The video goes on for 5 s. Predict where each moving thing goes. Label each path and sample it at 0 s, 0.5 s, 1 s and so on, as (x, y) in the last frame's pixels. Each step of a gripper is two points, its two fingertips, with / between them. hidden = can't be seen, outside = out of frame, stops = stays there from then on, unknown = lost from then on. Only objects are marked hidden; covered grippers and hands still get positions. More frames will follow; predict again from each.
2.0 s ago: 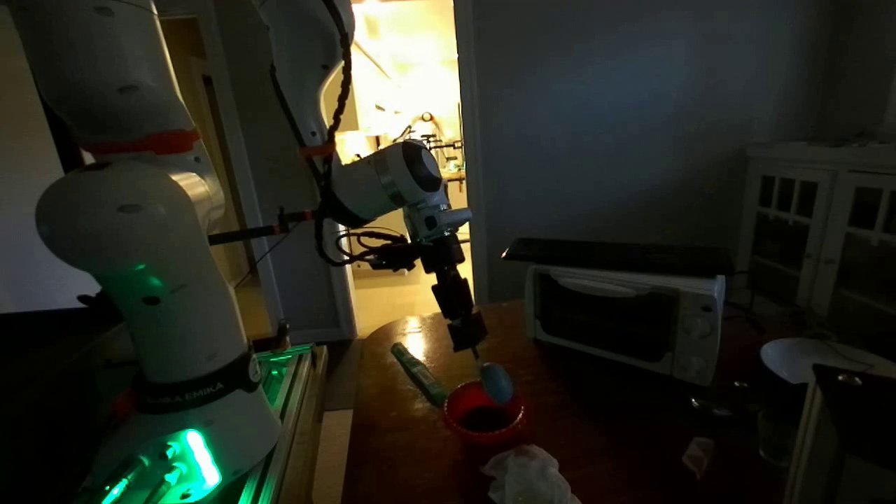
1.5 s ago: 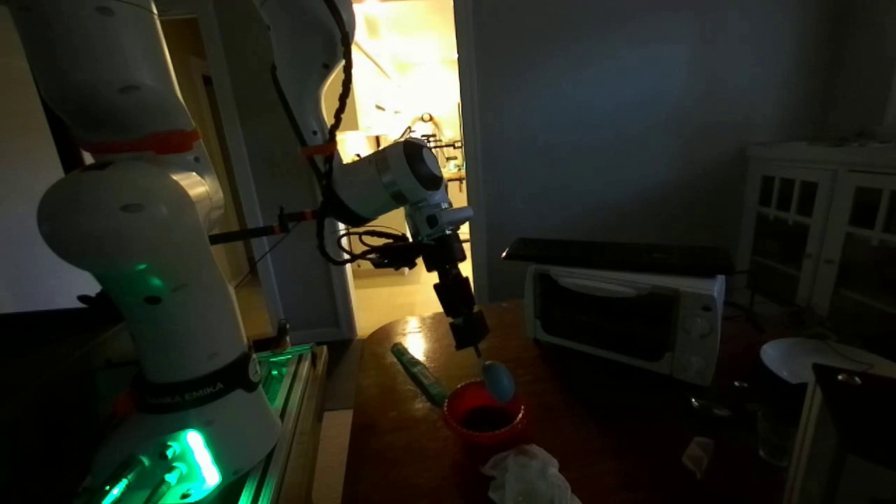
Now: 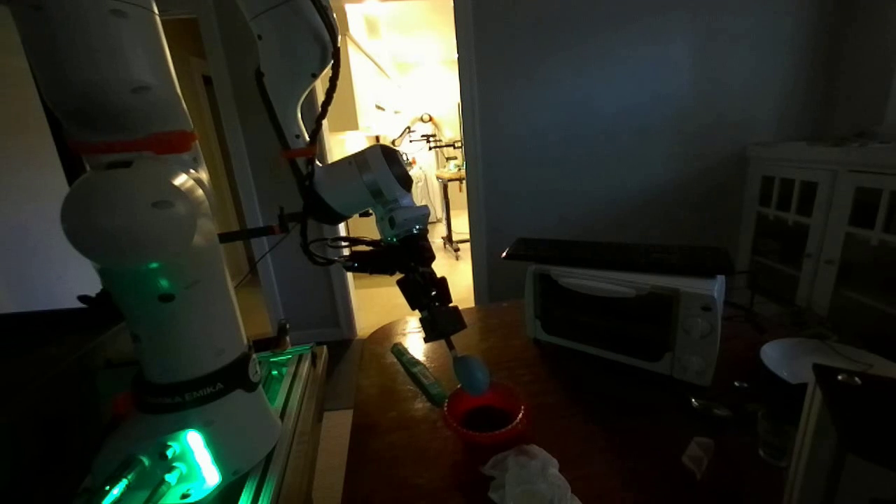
blue spoon with wooden handle: (469, 368) (470, 368) (476, 365) (482, 358) (484, 356) (485, 359) (489, 364) (493, 360) (496, 349) (493, 333) (489, 329)
gripper: (439, 330)/(450, 327) (442, 330)/(453, 328) (446, 327)/(457, 326) (454, 319)/(462, 318) (457, 318)/(464, 318) (458, 320)/(464, 320) (462, 324)/(469, 325) (466, 320)/(474, 323) (468, 313)/(475, 315) (470, 293)/(471, 293) (463, 281)/(464, 278)

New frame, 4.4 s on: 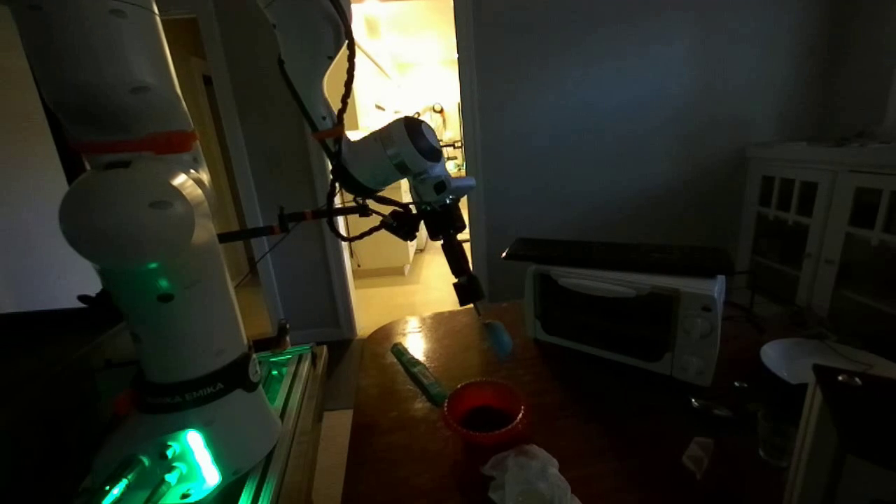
blue spoon with wooden handle: (494, 333) (490, 330) (485, 327) (493, 330) (519, 347) (543, 363) (559, 371) (595, 396) (664, 436) (737, 467) hidden
gripper: (472, 296)/(474, 296) (463, 283)/(463, 280) (468, 281)/(471, 276) (475, 291)/(480, 283) (500, 303)/(503, 293) (532, 322)/(535, 308) (533, 322)/(536, 308) (571, 343)/(574, 326) (649, 385)/(650, 364) (723, 423)/(721, 396) (746, 424)/(748, 393)

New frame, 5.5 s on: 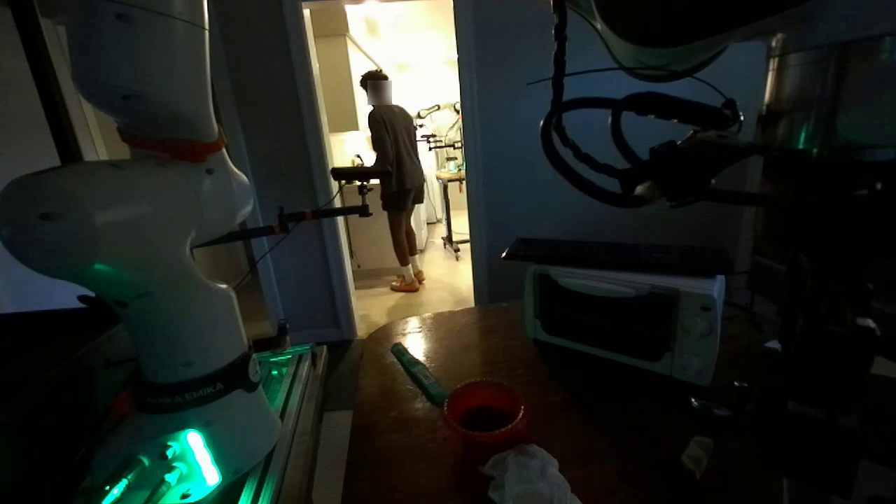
gripper: (800, 442)/(795, 402) (847, 472)/(834, 426) (853, 464)/(839, 419) (863, 458)/(845, 414) (888, 482)/(863, 433) outside outside outside outside outside outside/(860, 308)

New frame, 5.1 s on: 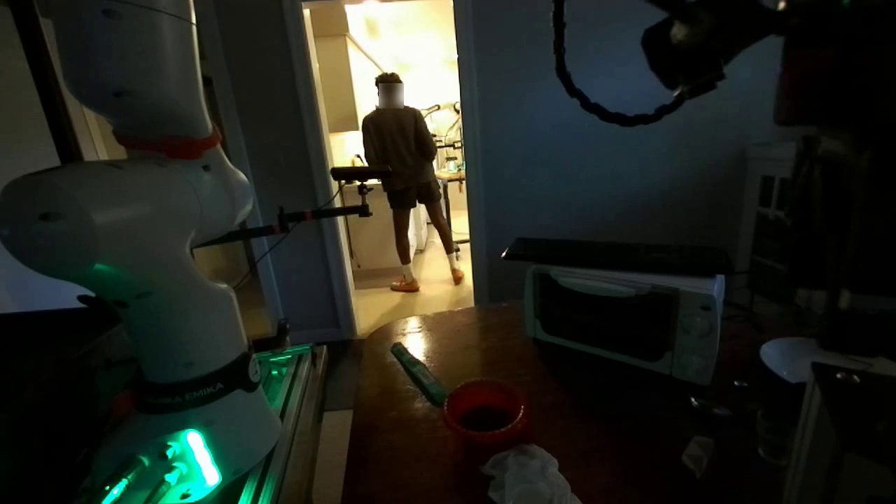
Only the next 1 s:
gripper: (860, 356)/(814, 295) (659, 300)/(643, 261) (593, 279)/(580, 251)

